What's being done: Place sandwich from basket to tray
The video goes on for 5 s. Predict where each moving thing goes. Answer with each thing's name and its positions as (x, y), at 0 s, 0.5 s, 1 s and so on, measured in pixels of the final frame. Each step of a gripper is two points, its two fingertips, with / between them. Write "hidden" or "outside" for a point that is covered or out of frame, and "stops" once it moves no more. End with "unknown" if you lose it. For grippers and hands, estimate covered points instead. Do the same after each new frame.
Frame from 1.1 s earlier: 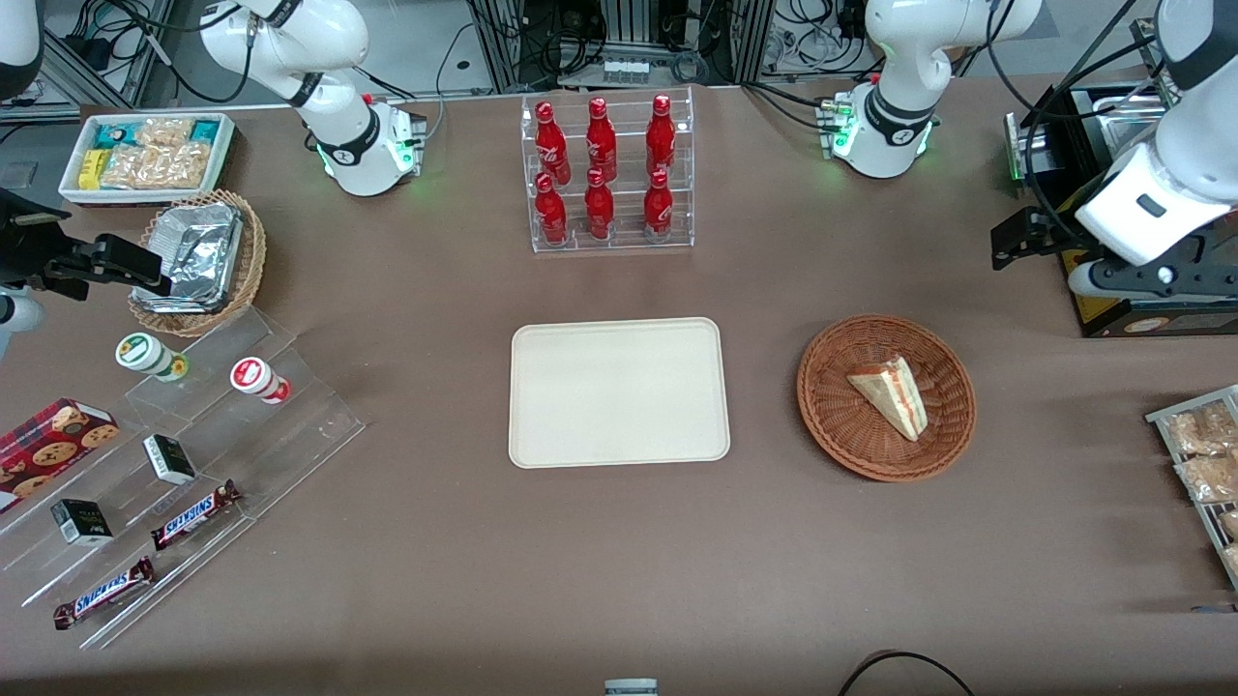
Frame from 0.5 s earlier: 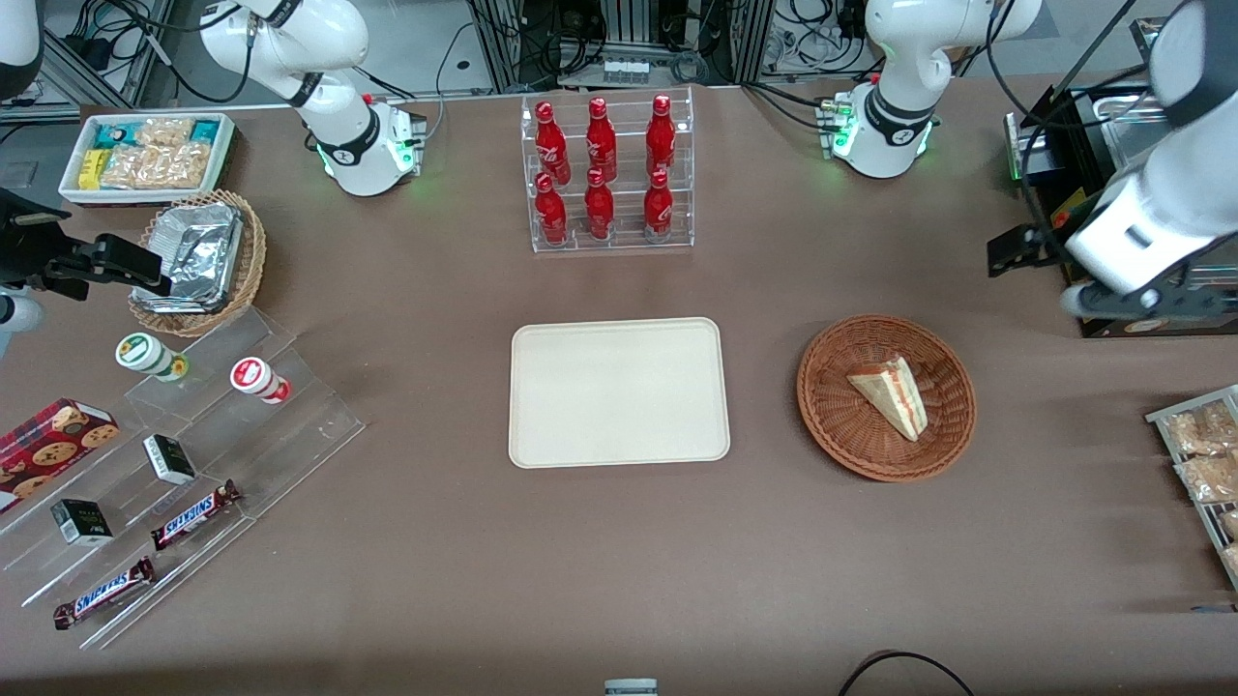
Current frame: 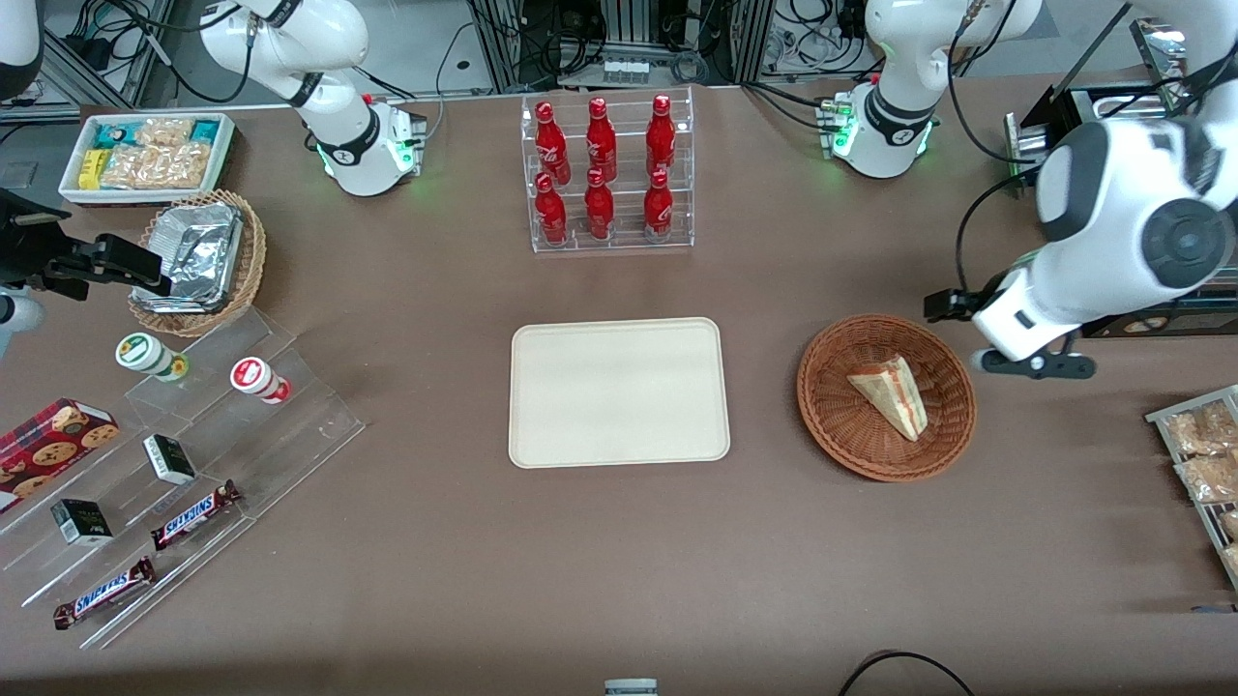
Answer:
triangular sandwich: (892, 394) (892, 394) (892, 394) (892, 394) (892, 394) (891, 392) (865, 387) (767, 389) (674, 390) (633, 395) (627, 396)
gripper: (932, 317)/(996, 320) (899, 358)/(952, 346) (905, 396)/(938, 357) (890, 402)/(919, 362) (870, 404)/(898, 365) (877, 382)/(890, 367) (863, 362)/(872, 356) (762, 357)/(773, 355) (664, 360)/(675, 360) (631, 371)/(641, 369) (622, 373)/(634, 371)

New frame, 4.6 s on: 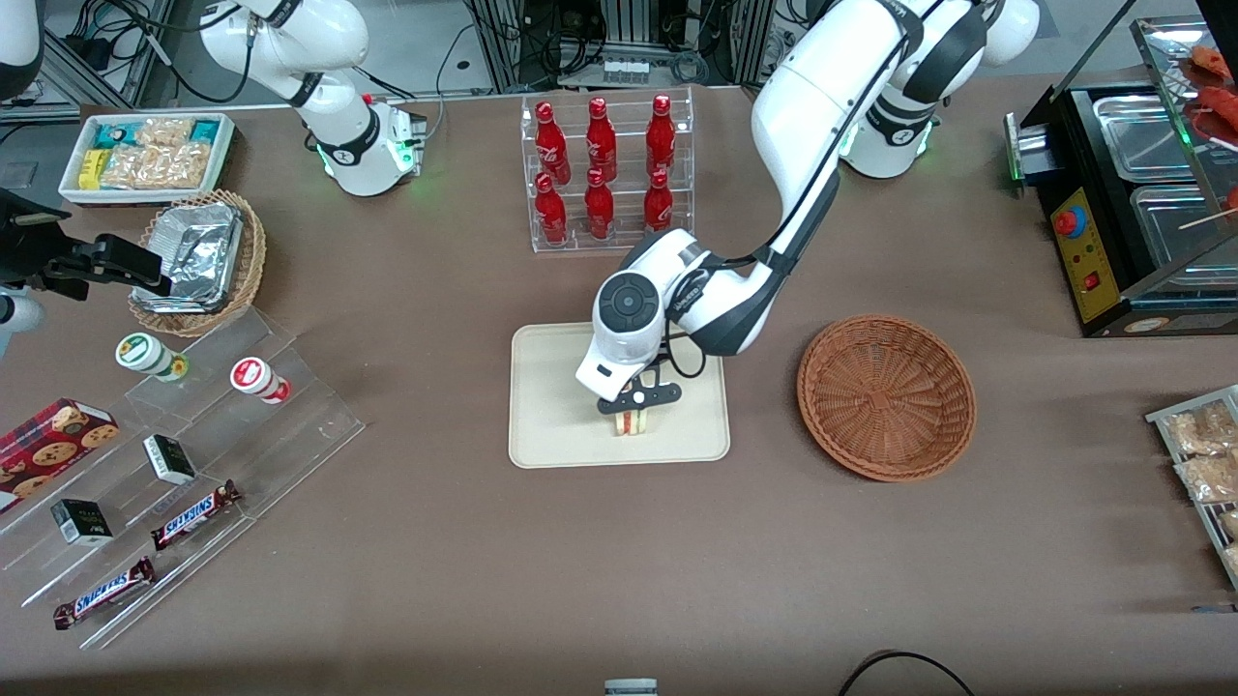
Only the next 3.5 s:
gripper: (625, 372)/(635, 370) (619, 374)/(637, 370) (601, 358)/(655, 347) (635, 366)/(693, 350) (721, 376)/(782, 365) (817, 361)/(882, 359) (913, 311)/(981, 313) (998, 260)/(1074, 258)

